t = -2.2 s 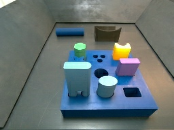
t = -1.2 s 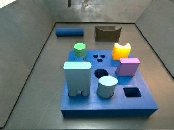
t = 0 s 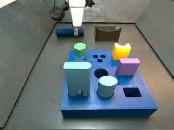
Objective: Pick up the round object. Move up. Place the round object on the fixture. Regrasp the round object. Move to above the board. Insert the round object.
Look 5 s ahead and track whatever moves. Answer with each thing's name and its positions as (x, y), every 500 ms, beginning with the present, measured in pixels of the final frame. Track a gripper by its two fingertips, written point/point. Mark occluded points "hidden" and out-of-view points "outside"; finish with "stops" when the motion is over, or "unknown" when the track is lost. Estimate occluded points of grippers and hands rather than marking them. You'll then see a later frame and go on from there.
dark blue cylinder: (70, 32) (70, 32) (70, 32) (70, 32) (70, 32) (71, 29) (71, 24) (70, 14) (69, 5) (72, 0) (80, 1)
gripper: (76, 35)/(75, 28) (75, 37)/(75, 30) (75, 39)/(76, 32) (76, 37)/(76, 33) (76, 36)/(77, 33) (77, 36)/(77, 33) (77, 29)/(77, 26) (77, 20)/(77, 18) (77, 9)/(77, 7) (79, 3)/(78, 1) (89, 4)/(85, 2)

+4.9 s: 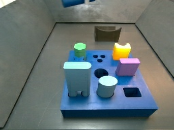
dark blue cylinder: (78, 1) (87, 2) (98, 3) (108, 2) (112, 0) (111, 0) (111, 8) (111, 16) (111, 21) (110, 25) (110, 25)
gripper: (88, 4)/(84, 2) (97, 5)/(91, 3) (106, 5)/(98, 4) (115, 3)/(106, 4) (115, 3)/(107, 4) (115, 4)/(107, 4) (113, 17)/(105, 17) (112, 30)/(105, 30) (117, 29)/(101, 28) (120, 17)/(103, 17) (125, 5)/(106, 3)

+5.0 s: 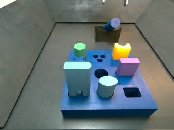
dark blue cylinder: (110, 25) (110, 25) (110, 25) (110, 25) (110, 25) (110, 25) (110, 25) (110, 25) (110, 25) (110, 25) (108, 22)
gripper: (125, 5)/(106, 3) outside outside outside outside outside outside outside (121, 12)/(102, 12) (119, 25)/(102, 25) (113, 24)/(105, 23)

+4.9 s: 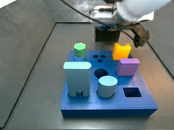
dark blue cylinder: (108, 24) (106, 12) (103, 1) hidden hidden hidden (91, 0) (87, 1) (92, 3) (100, 12) (109, 30)
gripper: (113, 26)/(106, 26) (111, 12)/(104, 11) outside outside outside outside outside outside outside outside (121, 19)/(104, 17)

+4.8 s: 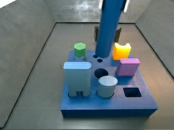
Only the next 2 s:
dark blue cylinder: (109, 24) (108, 40) (108, 47) (107, 54) (106, 61)
gripper: (122, 11)/(104, 10) (119, 31)/(103, 29) (116, 42)/(101, 40) (117, 46)/(102, 45) (114, 58)/(101, 56)

